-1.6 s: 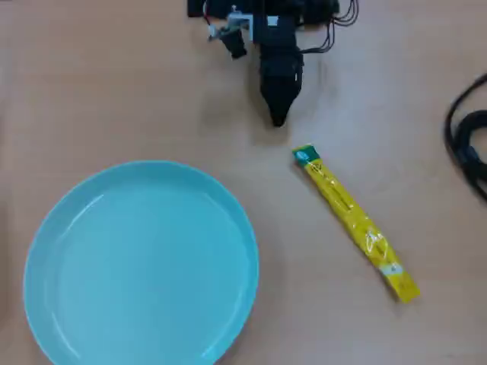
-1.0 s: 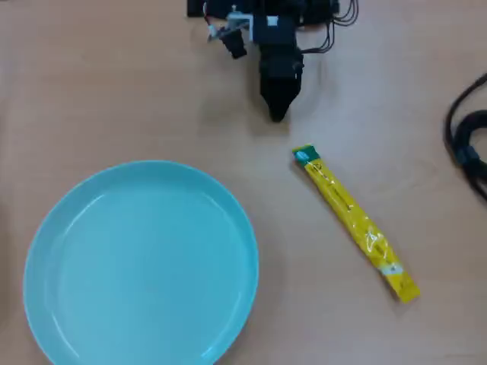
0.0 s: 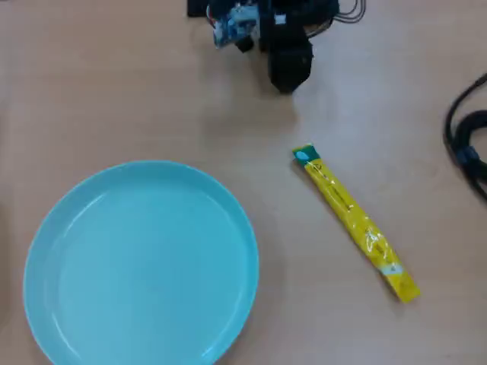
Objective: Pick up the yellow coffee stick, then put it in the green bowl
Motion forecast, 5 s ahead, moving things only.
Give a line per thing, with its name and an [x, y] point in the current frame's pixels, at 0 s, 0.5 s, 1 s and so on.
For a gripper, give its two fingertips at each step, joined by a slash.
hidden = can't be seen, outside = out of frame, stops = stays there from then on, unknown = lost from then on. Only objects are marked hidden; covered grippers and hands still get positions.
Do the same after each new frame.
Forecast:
gripper: [286, 93]/[286, 93] [299, 90]/[299, 90] [314, 83]/[314, 83] [334, 103]/[334, 103] [348, 121]/[348, 121] [349, 169]/[358, 157] [347, 194]/[364, 176] [347, 207]/[366, 190] [343, 220]/[367, 201] [343, 225]/[368, 208] [338, 231]/[367, 210]

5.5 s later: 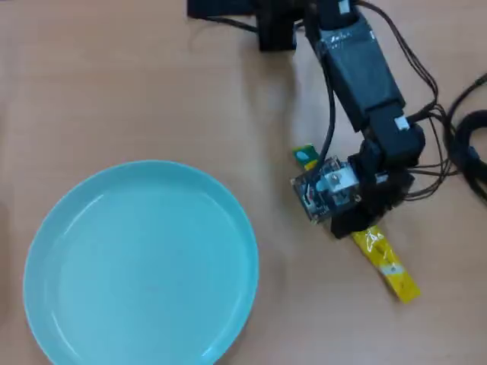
yellow coffee stick: [356, 222] [358, 220] [368, 213] [367, 210] [363, 189] [357, 187] [342, 179] [286, 173] [230, 168] [183, 164] [153, 198]
gripper: [339, 236]/[368, 216] [348, 243]/[370, 228] [367, 232]/[370, 230] [366, 228]/[368, 226] [371, 207]/[372, 205] [369, 206]/[370, 204] [357, 199]/[357, 197] [296, 191]/[296, 189] [243, 191]/[244, 189] [189, 177]/[190, 176] [161, 204]/[162, 202]

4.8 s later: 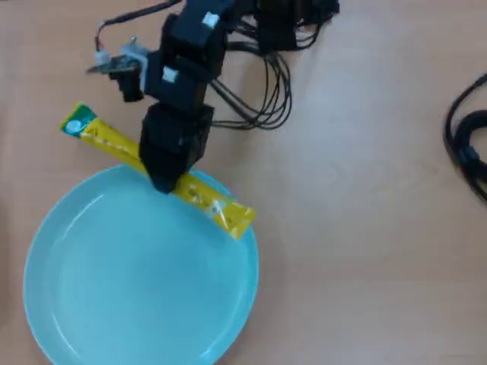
yellow coffee stick: [158, 170] [145, 240] [151, 253] [154, 251] stops
gripper: [165, 191]/[166, 190] [146, 235]/[156, 224] [141, 250]/[162, 228] [177, 237]/[196, 213] [227, 194]/[240, 171] [246, 149]/[257, 128] [263, 139]/[268, 122] [273, 125]/[273, 111] [272, 123]/[275, 111] [282, 124]/[282, 111] [283, 120]/[283, 112]

